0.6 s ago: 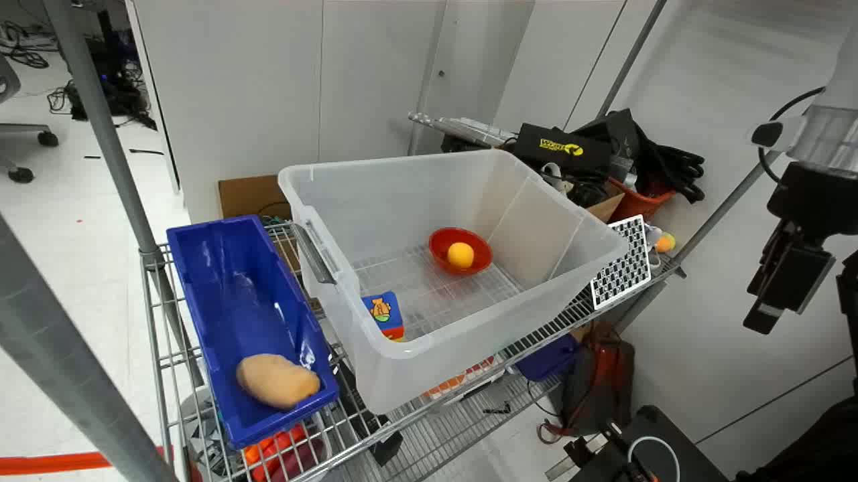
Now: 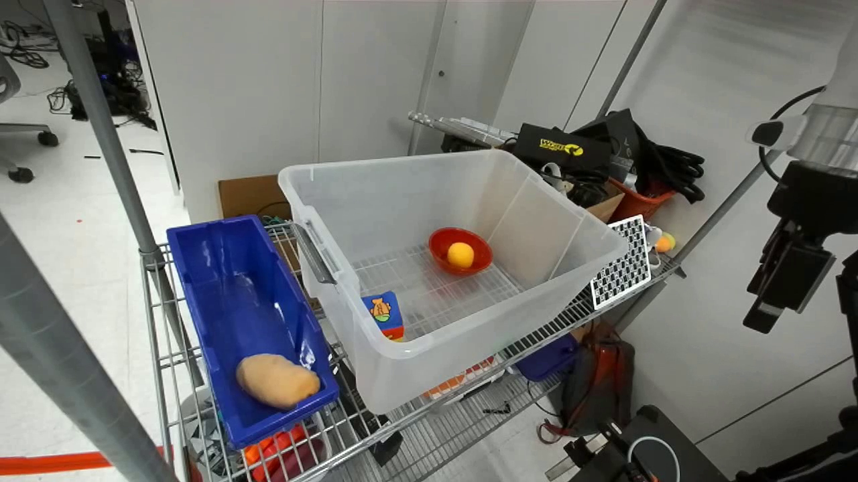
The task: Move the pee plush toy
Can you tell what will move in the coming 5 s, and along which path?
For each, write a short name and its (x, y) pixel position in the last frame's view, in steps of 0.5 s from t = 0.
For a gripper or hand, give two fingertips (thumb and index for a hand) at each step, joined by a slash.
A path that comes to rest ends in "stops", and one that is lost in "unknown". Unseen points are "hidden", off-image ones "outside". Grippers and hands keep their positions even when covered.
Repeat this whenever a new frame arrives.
human hand: outside outside outside (810, 327)/(758, 302) (811, 395)/(748, 368) (809, 414)/(757, 402) (807, 431)/(766, 431) outside outside outside outside
gripper: (758, 294)/(755, 326) (727, 272)/(720, 303) (635, 213)/(616, 235) (539, 206)/(516, 222) (514, 236)/(492, 249) (501, 269)/(480, 283) (516, 289)/(498, 305) (520, 297)/(502, 313) (508, 307)/(490, 323) (495, 320)/(481, 330) (492, 329)/(488, 332)

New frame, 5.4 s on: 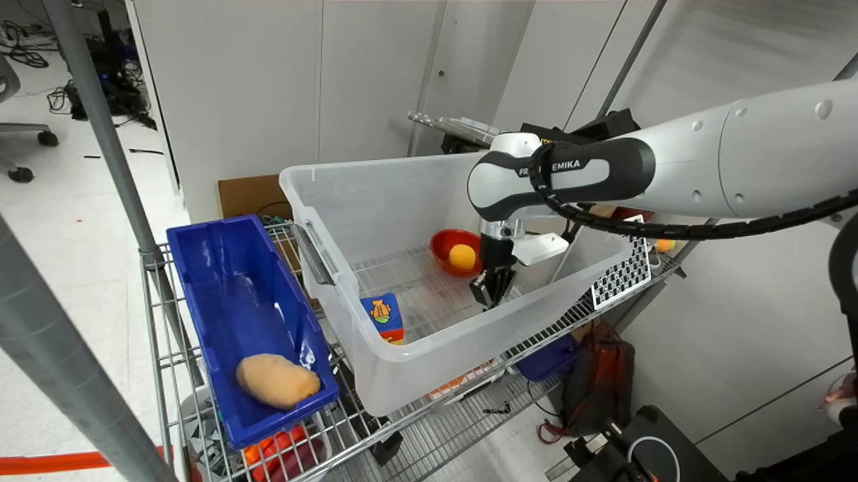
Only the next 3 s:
green pea plush toy: hidden (468, 278) (490, 278) (514, 278) (516, 277) (511, 286) (512, 291)
human hand: (845, 406)/(824, 400) (822, 389)/(788, 380) (791, 411)/(754, 402) (760, 436)/(720, 426) (737, 449)/(702, 439) (764, 450)/(728, 439) outside
gripper: (491, 316)/(489, 318) (465, 274)/(463, 276) (470, 267)/(468, 269) (509, 272)/(508, 273) (511, 272)/(510, 273) (513, 264)/(502, 274) (526, 257)/(505, 273)

